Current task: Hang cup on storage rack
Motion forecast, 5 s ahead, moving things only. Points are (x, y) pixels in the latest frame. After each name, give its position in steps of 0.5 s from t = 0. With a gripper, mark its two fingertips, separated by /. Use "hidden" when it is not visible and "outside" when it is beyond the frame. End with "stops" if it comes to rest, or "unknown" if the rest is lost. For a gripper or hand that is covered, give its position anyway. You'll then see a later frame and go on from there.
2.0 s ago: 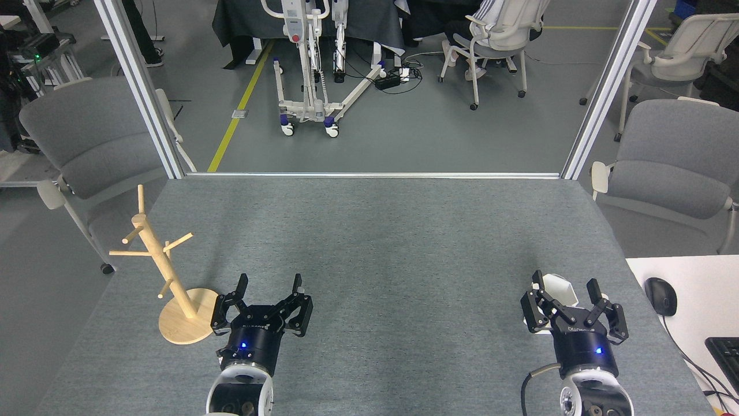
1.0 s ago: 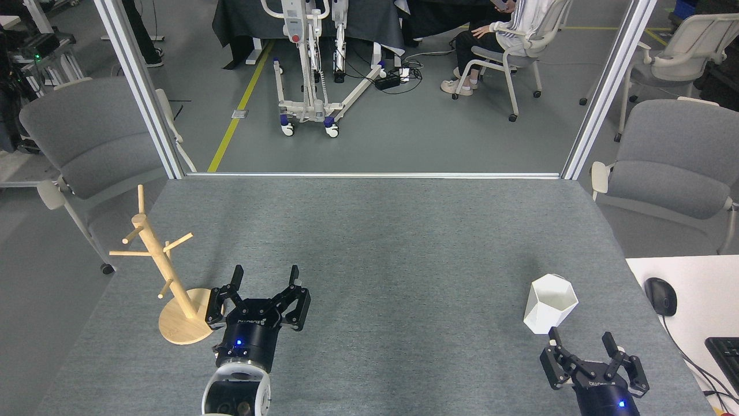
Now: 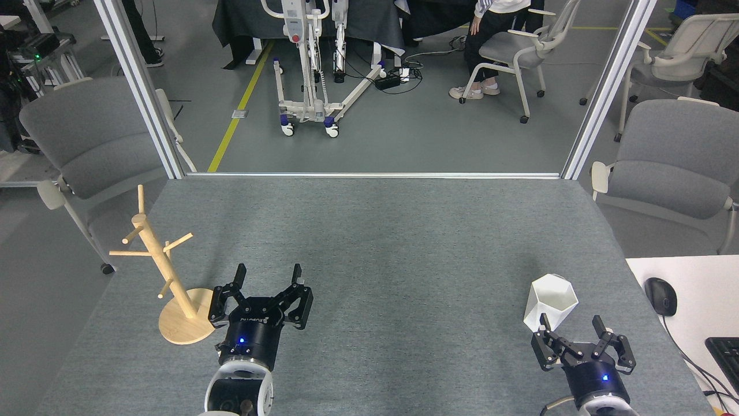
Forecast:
white hexagonal cup: (550, 304) (550, 304) (550, 304) (550, 304) (550, 304) (550, 304) (550, 304) (549, 303) (551, 290) (558, 241) (530, 185)
robot's left gripper: (238, 263)/(289, 261) (237, 265)/(288, 263) (238, 267)/(289, 266) (239, 270)/(290, 268) (241, 270)/(290, 268) (242, 270)/(292, 268) (243, 268)/(292, 267) (243, 268)/(292, 266) (242, 267)/(292, 265) (252, 270)/(302, 270) (364, 282)/(412, 311)
robot's right gripper: (591, 319)/(543, 319) (586, 314)/(539, 314) (583, 310)/(537, 309) (576, 306)/(531, 306) (574, 301)/(529, 300) (570, 294)/(526, 294) (568, 294)/(525, 293) (566, 290)/(525, 289) (552, 286)/(534, 286) (583, 222)/(572, 221) (539, 161)/(528, 158)

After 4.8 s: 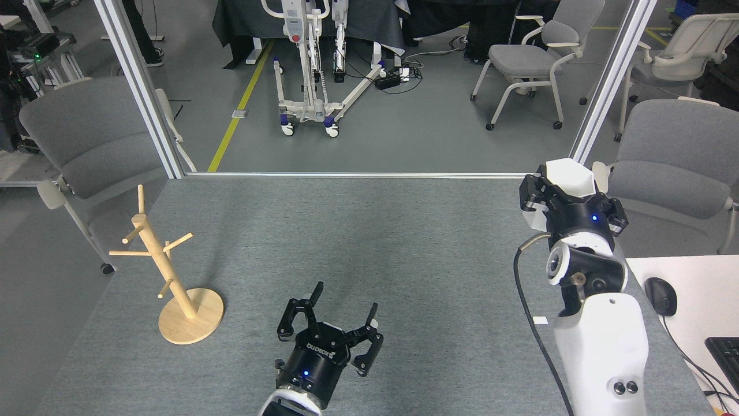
white hexagonal cup: (561, 192) (482, 173) (436, 205) (404, 233) (383, 254) (372, 263) (375, 266) (378, 264) (379, 262) (377, 268) (373, 288)
robot's left gripper: (316, 279)/(366, 296) (399, 252)/(445, 285) (400, 222)/(444, 254) (393, 230)/(436, 261) (343, 255)/(385, 281) (356, 265)/(375, 278) (372, 275)/(372, 275) (372, 276)/(372, 276) (372, 272)/(372, 272) (372, 277)/(372, 277) (372, 286)/(372, 286)
robot's right gripper: (570, 176)/(559, 173) (491, 157)/(479, 154) (435, 194)/(423, 192) (417, 212)/(405, 210) (385, 246)/(373, 245) (378, 251)/(367, 251) (379, 256)/(367, 255) (396, 260)/(351, 257) (401, 261)/(349, 257) (399, 236)/(344, 232) (417, 214)/(361, 205)

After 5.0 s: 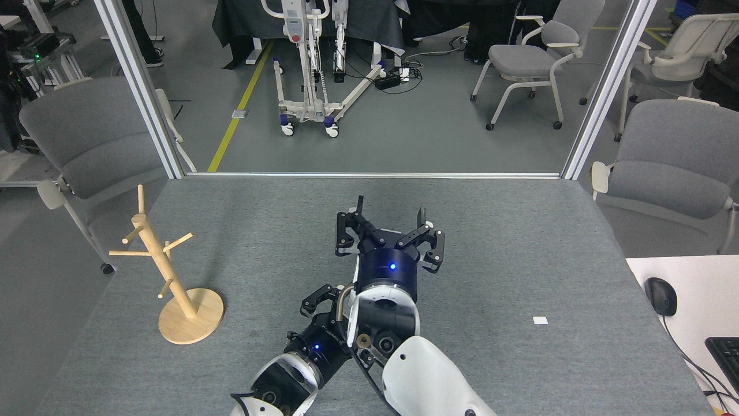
white hexagonal cup: (373, 289) (299, 332) (146, 344) (59, 316) (48, 293) (82, 278) (100, 280) (115, 283) (127, 284) stops
robot's left gripper: (372, 289)/(372, 289) (310, 335)/(310, 335) (148, 346)/(148, 346) (55, 323)/(55, 323) (43, 299)/(43, 299) (79, 283)/(79, 283) (93, 283)/(93, 283) (107, 289)/(107, 289) (106, 291)/(140, 298) (104, 297)/(160, 306) (135, 323)/(187, 331)
robot's right gripper: (426, 208)/(370, 198) (592, 233)/(541, 226) (610, 308)/(557, 307) (603, 305)/(551, 303) (568, 299)/(519, 298) (554, 293)/(505, 294) (554, 287)/(506, 288) stops

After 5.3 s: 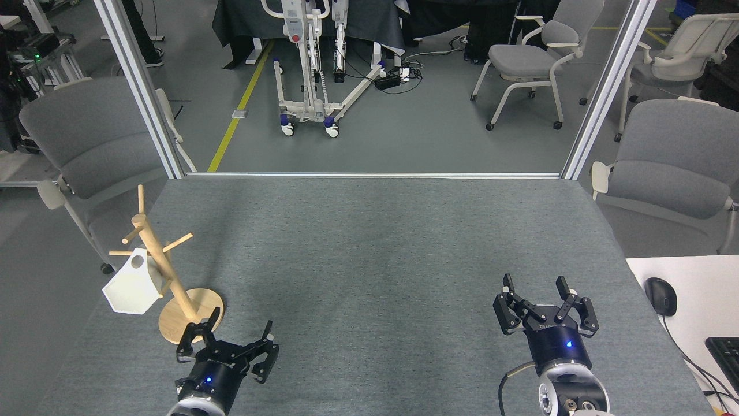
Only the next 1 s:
robot's left gripper: (217, 304)/(265, 315) (279, 243)/(329, 252) (261, 259)/(311, 264)

